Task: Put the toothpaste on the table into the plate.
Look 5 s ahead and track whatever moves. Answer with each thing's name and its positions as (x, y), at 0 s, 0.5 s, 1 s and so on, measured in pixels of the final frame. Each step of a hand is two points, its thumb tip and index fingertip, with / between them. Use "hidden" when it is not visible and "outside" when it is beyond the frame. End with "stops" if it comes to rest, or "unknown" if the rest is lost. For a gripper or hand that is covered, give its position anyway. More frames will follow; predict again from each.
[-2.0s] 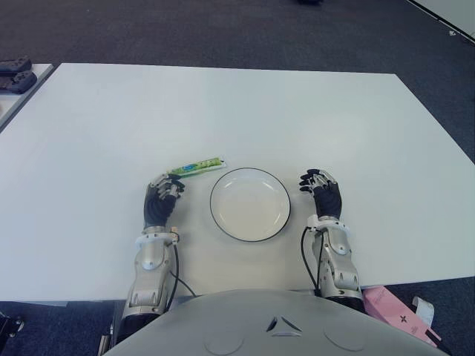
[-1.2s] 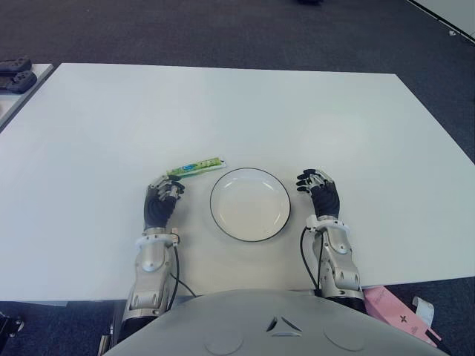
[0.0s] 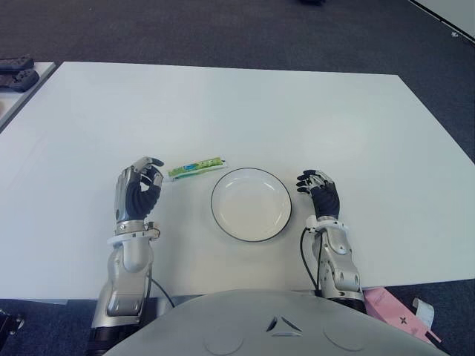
green toothpaste tube: (195, 168) (195, 168) (195, 168) (195, 168) (195, 168) (195, 169) (198, 171) (200, 175) (205, 174) stops
left robot hand: (160, 176)/(163, 164) (159, 159)/(163, 147) (175, 154)/(173, 134) (189, 152)/(184, 129) (193, 157)/(192, 137) (195, 174)/(199, 154) (197, 180)/(201, 163) (201, 185)/(205, 169) (207, 184)/(208, 165) (209, 181)/(209, 160) (209, 175)/(209, 154)

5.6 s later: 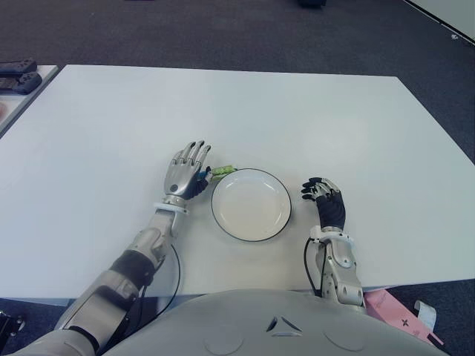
green toothpaste tube: (207, 175) (205, 175) (193, 183) (184, 184) stops
left robot hand: (209, 168)/(210, 147) (210, 174)/(214, 153) (197, 191)/(204, 169) (183, 185)/(191, 168) (185, 183)/(193, 167) (187, 182)/(194, 166) (189, 181)/(196, 165) (191, 190)/(197, 174) (193, 197)/(196, 179) (193, 196)/(195, 180) (195, 194)/(195, 178)

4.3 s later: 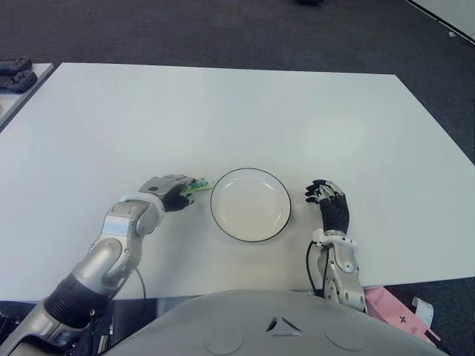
green toothpaste tube: (180, 188) (183, 188) (184, 186) (185, 186) (185, 186) (185, 185) (182, 184) (172, 184) (171, 189) stops
left robot hand: (192, 197)/(194, 180) (194, 195)/(195, 179) (197, 193)/(195, 176) (197, 191)/(194, 173) (197, 189)/(194, 171) (197, 187)/(193, 169) (195, 186)/(193, 169) (189, 183)/(194, 171) (189, 184)/(193, 178) stops

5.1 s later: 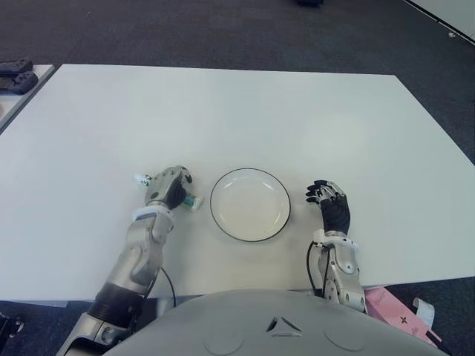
green toothpaste tube: (170, 191) (170, 191) (170, 191) (170, 191) (170, 191) (170, 191) (170, 192) (169, 195) (168, 193) (164, 182) (161, 175)
left robot hand: (186, 183)/(191, 181) (175, 185)/(178, 179) (170, 163)/(174, 139) (168, 159)/(170, 133) (169, 166)/(172, 140) (170, 187)/(176, 161) (167, 202)/(176, 176) (165, 209)/(175, 184) (165, 206)/(177, 181) (164, 194)/(175, 171) (161, 187)/(171, 165)

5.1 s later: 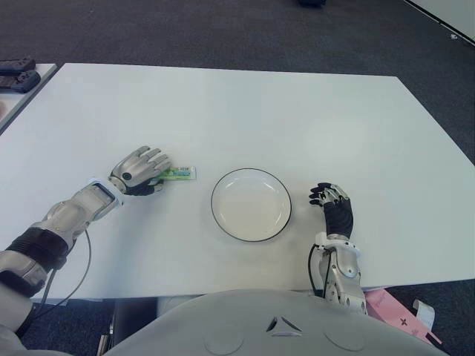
green toothpaste tube: (160, 174) (156, 171) (154, 172) (152, 172) (152, 172) (153, 171) (152, 179) stops
left robot hand: (161, 186)/(171, 164) (156, 183)/(166, 163) (152, 181)/(164, 164) (149, 179)/(163, 165) (151, 177)/(162, 164) (154, 174)/(162, 163) (156, 162)/(163, 154) (161, 140)/(168, 132) (166, 124)/(174, 116) (164, 136)/(173, 125) (149, 155)/(160, 136)

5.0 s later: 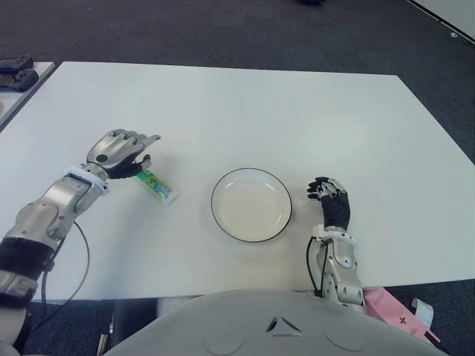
green toothpaste tube: (151, 181) (151, 181) (152, 180) (156, 181) (157, 184) (156, 187) (161, 185) (176, 179) (185, 175) stops
left robot hand: (148, 156)/(160, 137) (147, 169)/(156, 147) (148, 176)/(160, 153) (153, 179)/(165, 156) (153, 184)/(167, 162) (151, 190)/(168, 168) (158, 192)/(173, 169) (172, 187)/(179, 164) (181, 184)/(180, 158) (184, 178)/(179, 154) (183, 179)/(178, 155)

